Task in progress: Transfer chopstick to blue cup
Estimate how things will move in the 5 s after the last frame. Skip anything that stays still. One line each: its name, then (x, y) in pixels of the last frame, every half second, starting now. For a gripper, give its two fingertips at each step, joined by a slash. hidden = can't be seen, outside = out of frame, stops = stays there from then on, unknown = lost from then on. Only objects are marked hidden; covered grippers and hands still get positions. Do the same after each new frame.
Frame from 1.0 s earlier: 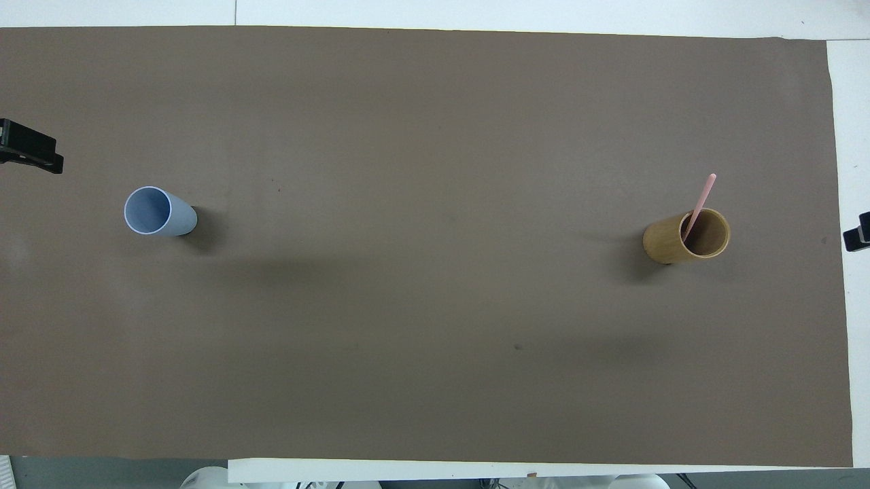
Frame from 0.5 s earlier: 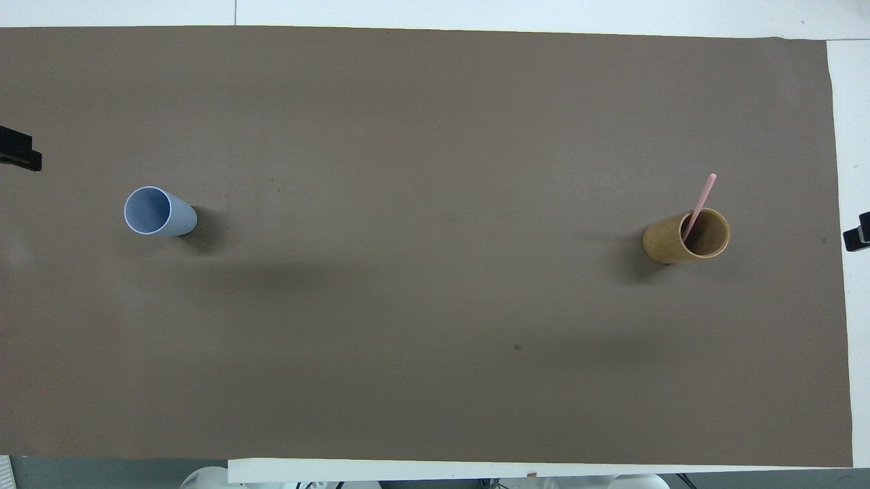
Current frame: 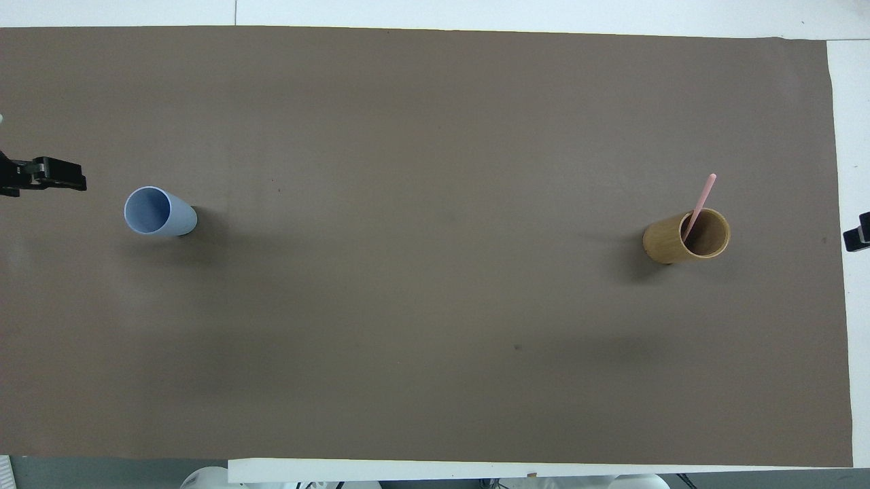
blue cup: (159, 212) (160, 212) (162, 211) (218, 210) (346, 230) (385, 236) stops
robot's left gripper: (75, 181)/(12, 188) (133, 212)/(79, 220) (146, 219)/(127, 225) (184, 205)/(182, 205) (343, 242)/(341, 242) (370, 226)/(352, 233) (311, 190)/(256, 214) (81, 202)/(8, 206) (4, 186)/outside (26, 178)/outside (27, 180)/outside
robot's right gripper: outside/(849, 241) outside/(849, 241) outside/(849, 241) outside/(849, 241) outside/(850, 241) outside/(850, 241) outside/(849, 241) outside/(847, 237) (815, 170)/(744, 183) (751, 179)/(693, 196) (725, 173)/(676, 195)

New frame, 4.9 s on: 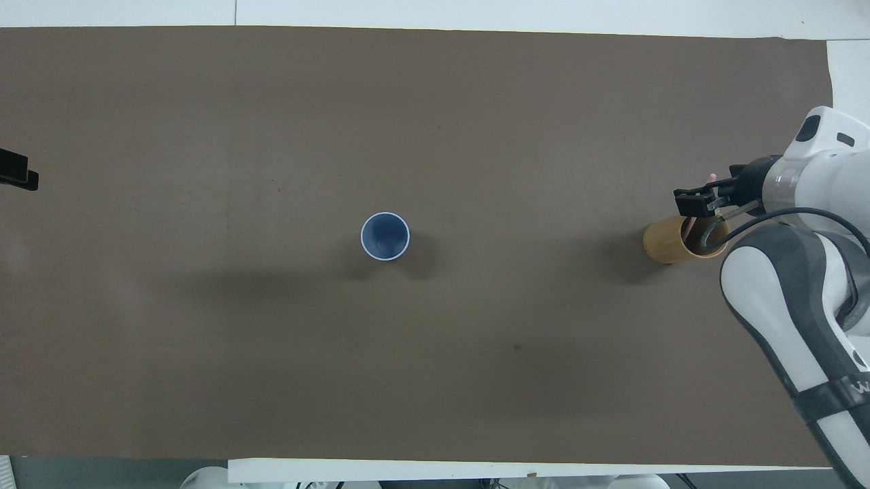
pink chopstick: (696, 213) (696, 213) (697, 212) (707, 205) (687, 162) hidden hidden hidden (391, 212) stops
robot's right gripper: (729, 171)/(677, 194) (710, 189)/(678, 204) (706, 203)/(691, 209) (714, 190)/(710, 191) (731, 150)/(726, 152) (496, 139)/(490, 140) (374, 159)/(368, 159) (386, 181)/(380, 181) (416, 186)/(373, 191) (574, 123)/(500, 118) (842, 170)/(757, 172)

